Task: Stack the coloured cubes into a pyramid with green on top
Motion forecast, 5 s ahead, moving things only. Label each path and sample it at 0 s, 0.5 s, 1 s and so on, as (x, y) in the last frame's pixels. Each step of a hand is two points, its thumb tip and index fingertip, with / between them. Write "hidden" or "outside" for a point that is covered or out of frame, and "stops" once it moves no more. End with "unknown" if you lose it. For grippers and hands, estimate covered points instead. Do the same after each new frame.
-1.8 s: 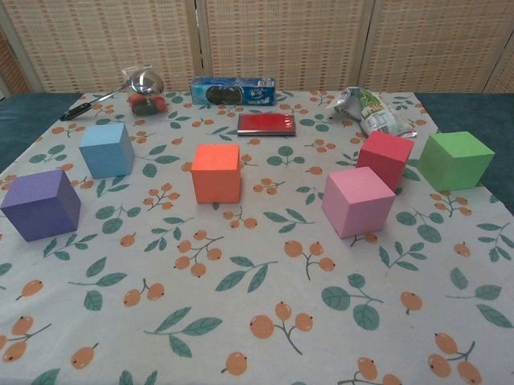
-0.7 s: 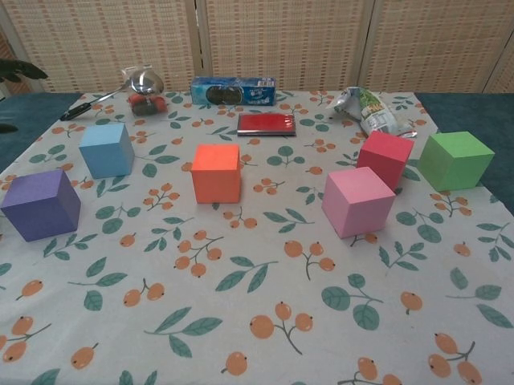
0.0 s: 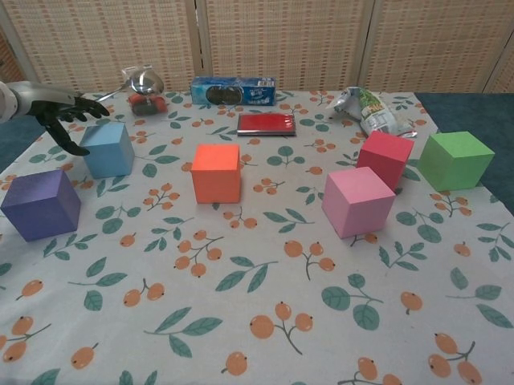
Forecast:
light blue cube: (107, 150) (108, 148) (119, 149) (145, 156) (167, 167) (172, 171) (175, 172) stops
left robot hand: (88, 152)/(108, 114) (95, 151)/(111, 120) (107, 153)/(124, 123) (132, 161)/(152, 128) (156, 172)/(175, 138) (162, 177)/(182, 143) (167, 178)/(186, 145) (168, 180)/(188, 144) (166, 180)/(191, 138) (164, 180)/(189, 141) (164, 180)/(188, 145)

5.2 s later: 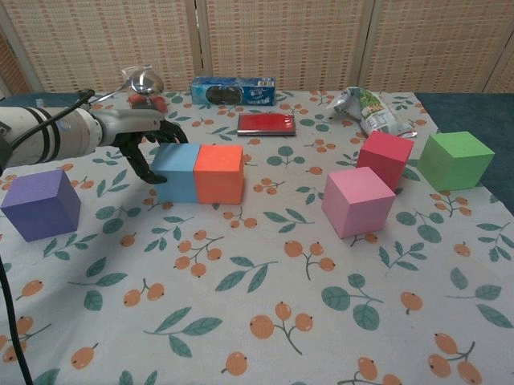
left robot hand: (165, 180)/(188, 145) (170, 179)/(193, 145) (170, 179)/(191, 146) (170, 181)/(192, 147) (172, 182)/(194, 147) (173, 183)/(195, 147) (172, 185)/(196, 146) (172, 181)/(201, 137) (176, 157)/(204, 113) (183, 156)/(210, 112) (189, 160)/(215, 121)

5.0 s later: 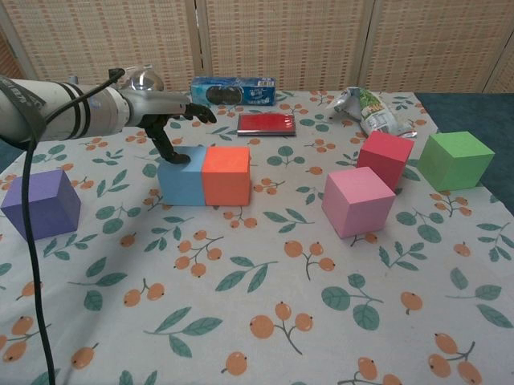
pink cube: (357, 202) (357, 202) (357, 202) (357, 202) (357, 202) (357, 202) (351, 197) (326, 177) (288, 166) (278, 168) (273, 174)
left robot hand: (189, 160)/(215, 121) (186, 156)/(216, 110) (99, 150)/(131, 94) (31, 161)/(68, 93) (4, 173)/(37, 98) (0, 176)/(26, 99) (0, 176)/(20, 98) (0, 174)/(19, 94) (0, 175)/(18, 95) (0, 178)/(15, 99) (0, 180)/(12, 102)
right robot hand: outside outside outside (468, 183)/(402, 114) (415, 193)/(357, 137) (381, 205)/(332, 162) (374, 207)/(333, 166) (346, 188)/(316, 148) (303, 175)/(281, 137) (289, 177)/(271, 140) (284, 183)/(267, 146)

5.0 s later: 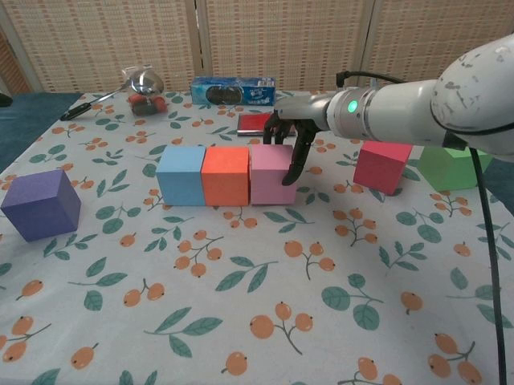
light blue cube: (181, 176) (181, 176) (180, 176) (179, 176) (178, 176) (176, 177) (174, 177) (174, 177) stops
orange cube: (226, 176) (226, 176) (224, 176) (223, 176) (222, 176) (220, 177) (219, 177) (218, 177) stops
pink cube: (273, 174) (271, 176) (269, 176) (270, 176) (268, 176) (265, 176) (264, 177) (264, 176) (264, 176) (263, 176) (259, 176)
left robot hand: (0, 180)/(12, 102) (0, 181)/(10, 102) (0, 181)/(9, 102) (0, 183)/(10, 105) (0, 184)/(10, 106) (0, 184)/(8, 107) (0, 186)/(7, 108) (0, 186)/(8, 108) (0, 185)/(8, 107) (0, 186)/(5, 108) (0, 188)/(5, 111)
right robot hand: (284, 183)/(267, 146) (281, 185)/(265, 148) (279, 186)/(263, 148) (280, 185)/(264, 148) (278, 187)/(262, 148) (274, 187)/(258, 148) (273, 188)/(252, 145) (274, 186)/(248, 128) (291, 169)/(262, 109) (300, 166)/(272, 109) (285, 172)/(259, 113)

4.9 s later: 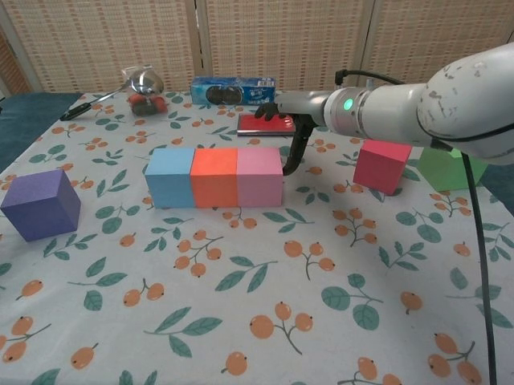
purple cube: (43, 205) (43, 205) (43, 205) (43, 205) (44, 199) (63, 171) (132, 145) (170, 134) (182, 136) (185, 139) (185, 140)
left robot hand: (0, 188)/(2, 110) (0, 192)/(20, 115) (18, 203)/(52, 136) (30, 213)/(63, 151) (36, 207)/(62, 156) (57, 177)/(83, 136) (124, 149)/(154, 111) (163, 137)/(194, 102) (177, 141)/(205, 105) (181, 144)/(207, 108) (181, 144)/(207, 109)
right robot hand: (281, 174)/(256, 116) (300, 162)/(271, 101) (421, 112)/(391, 29) outside outside outside outside outside outside outside outside

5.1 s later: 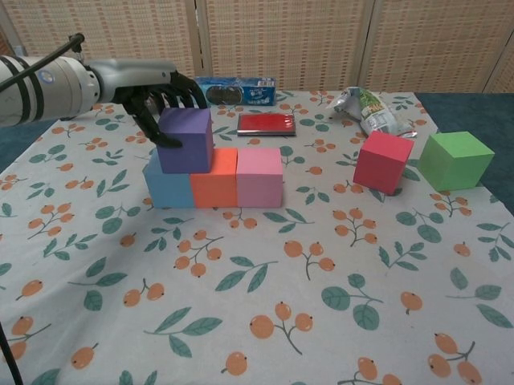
left robot hand: (181, 144)/(206, 110) (180, 145)/(208, 110) (181, 145)/(210, 110) (181, 147)/(211, 110) (183, 146)/(212, 107) (185, 145)/(212, 106) (186, 145)/(213, 108) (185, 148)/(218, 103) (160, 141)/(197, 85) (109, 121)/(141, 51) (44, 153)/(80, 76)

